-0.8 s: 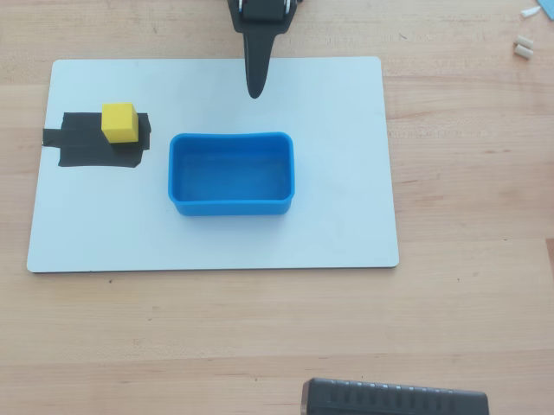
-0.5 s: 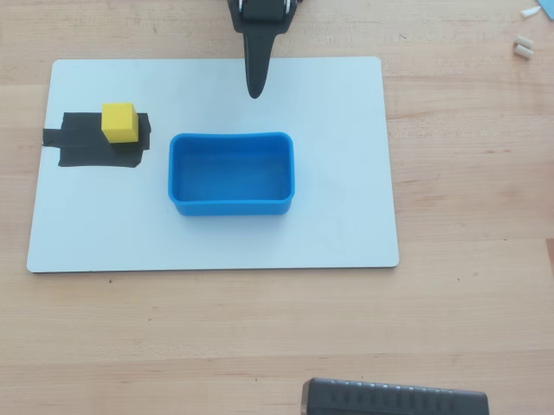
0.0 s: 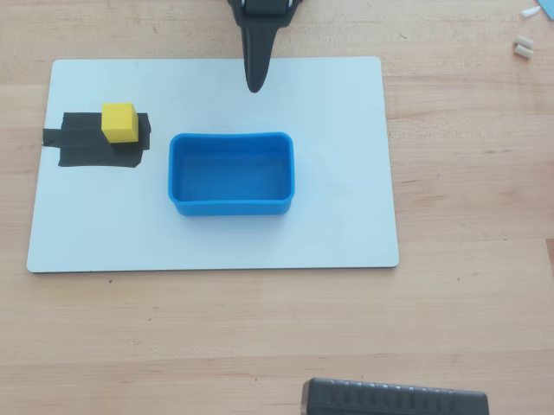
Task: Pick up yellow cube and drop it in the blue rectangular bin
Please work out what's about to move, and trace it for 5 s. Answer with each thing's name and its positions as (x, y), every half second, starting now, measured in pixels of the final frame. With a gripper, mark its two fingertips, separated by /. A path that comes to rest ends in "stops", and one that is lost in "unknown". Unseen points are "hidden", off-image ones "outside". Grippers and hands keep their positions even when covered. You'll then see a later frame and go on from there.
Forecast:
yellow cube: (119, 123) (119, 123) (119, 123) (119, 123) (119, 123) (119, 122) (127, 117) (171, 109) (242, 150) (259, 177) (263, 179)
gripper: (254, 93)/(254, 93) (178, 78)/(178, 78) (115, 89)/(115, 89) (110, 91)/(109, 109) (113, 97)/(111, 136) (124, 107)/(122, 145) (135, 110)/(134, 136) (185, 87)/(182, 117) (250, 137)/(252, 164) (255, 145)/(258, 173) (285, 105)/(288, 114)

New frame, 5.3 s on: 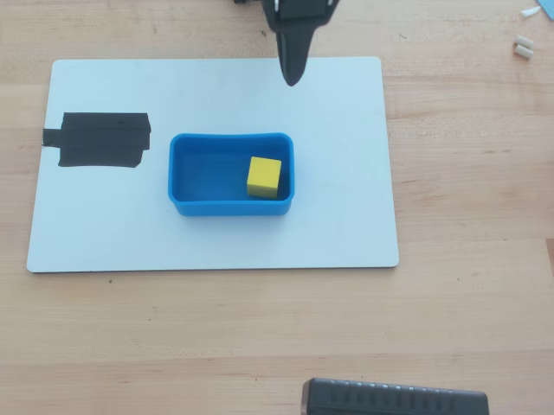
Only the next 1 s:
gripper: (291, 81)/(291, 81) (276, 86)/(276, 86) (272, 94)/(272, 94)

